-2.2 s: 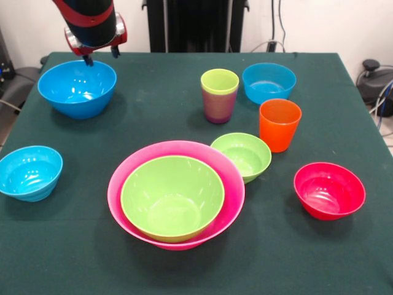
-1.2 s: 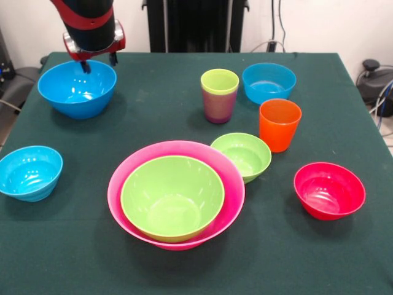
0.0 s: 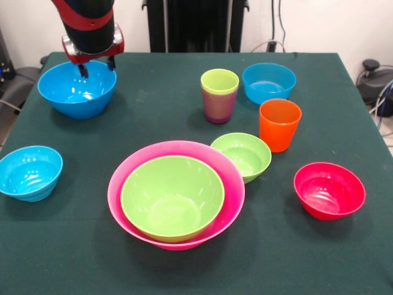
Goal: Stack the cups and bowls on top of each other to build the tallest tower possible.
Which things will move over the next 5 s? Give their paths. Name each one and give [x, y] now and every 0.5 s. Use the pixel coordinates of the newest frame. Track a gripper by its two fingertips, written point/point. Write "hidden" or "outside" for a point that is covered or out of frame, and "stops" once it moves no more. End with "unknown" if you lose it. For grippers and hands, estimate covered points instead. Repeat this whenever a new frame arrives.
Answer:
gripper: [112, 70]/[93, 75] [115, 69]/[96, 74] [117, 68]/[99, 74] [118, 69]/[99, 74] [121, 69]/[102, 75] [127, 67]/[109, 73] [134, 67]/[117, 74] [136, 71]/[119, 78] stops

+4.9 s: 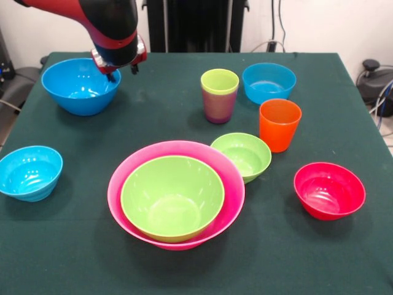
gripper: [135, 74]/[118, 80] [135, 74]/[118, 80] [134, 73]/[117, 79] [132, 71]/[115, 77] [130, 71]/[112, 76] [124, 79]/[107, 84] [123, 84]/[105, 89] [123, 86]/[105, 91] [121, 87]/[104, 93] [120, 91]/[103, 96] [119, 96]/[102, 101]

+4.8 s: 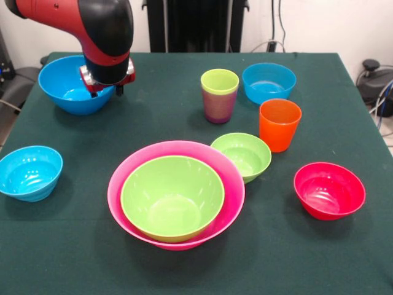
large blue bowl: [77, 85] [77, 84] [77, 84] [75, 84] [67, 84] [63, 84] [67, 90] [82, 75] [101, 61] [113, 65] [119, 82]
gripper: [120, 95]/[102, 101] [119, 97]/[101, 102] [118, 97]/[101, 102] [118, 97]/[101, 102] [104, 96]/[101, 96] [102, 95]/[100, 96] [103, 88]/[103, 88] [122, 69]/[122, 69] [141, 61]/[141, 61] [154, 68]/[154, 68] [159, 86]/[159, 86]

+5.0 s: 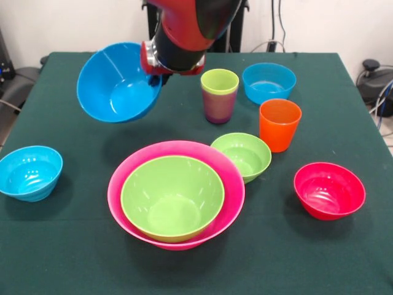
large blue bowl: [119, 82] [122, 102] [133, 103] [140, 83] [129, 33] [121, 8] [140, 43] [157, 89] [174, 109] [187, 131] [194, 155]
gripper: [159, 85]/[159, 85] [161, 103]/[161, 103] [169, 115]/[169, 115] [183, 88]/[183, 88] [177, 25]/[177, 25] outside [194, 41]/[194, 41] [207, 97]/[207, 97] [222, 110]/[222, 110] [234, 130]/[234, 130] [243, 155]/[243, 155]

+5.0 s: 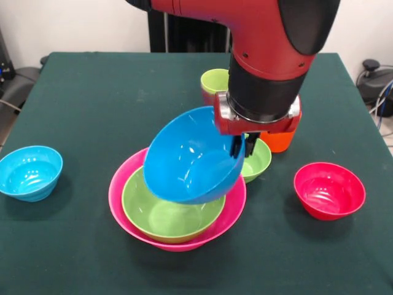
large blue bowl: [194, 155] [192, 165] [183, 175] [191, 164] [193, 127] [160, 90] [138, 78] [135, 78] [140, 89] [147, 113] [155, 131]
gripper: [243, 155]/[243, 155] [242, 165]/[242, 165] [234, 175]/[234, 175] [242, 169]/[242, 169] [240, 134]/[240, 134] [205, 100]/[205, 100] [170, 87]/[170, 87] [177, 88]/[177, 88] [176, 96]/[176, 96] [180, 118]/[180, 118] [190, 138]/[190, 138]

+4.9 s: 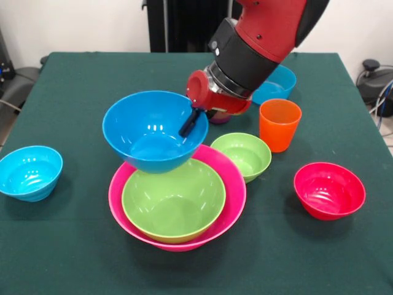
large blue bowl: [155, 131] [156, 133] [155, 138] [155, 142] [155, 147] [155, 151] [156, 151] [162, 151] [178, 163] [185, 170] [180, 172]
large green bowl: [174, 200] [174, 200] [174, 200] [174, 200] [174, 200] [174, 200] [174, 200] [174, 200] [175, 188] [174, 182] [169, 185]
gripper: [189, 137]/[189, 137] [193, 140]/[193, 140] [191, 142]/[191, 142] [194, 151]/[194, 151] [194, 153]/[194, 153] [196, 159]/[196, 159] [196, 158]/[196, 158] [201, 158]/[201, 158] [216, 168]/[216, 168] [222, 175]/[222, 175] [214, 177]/[214, 177]

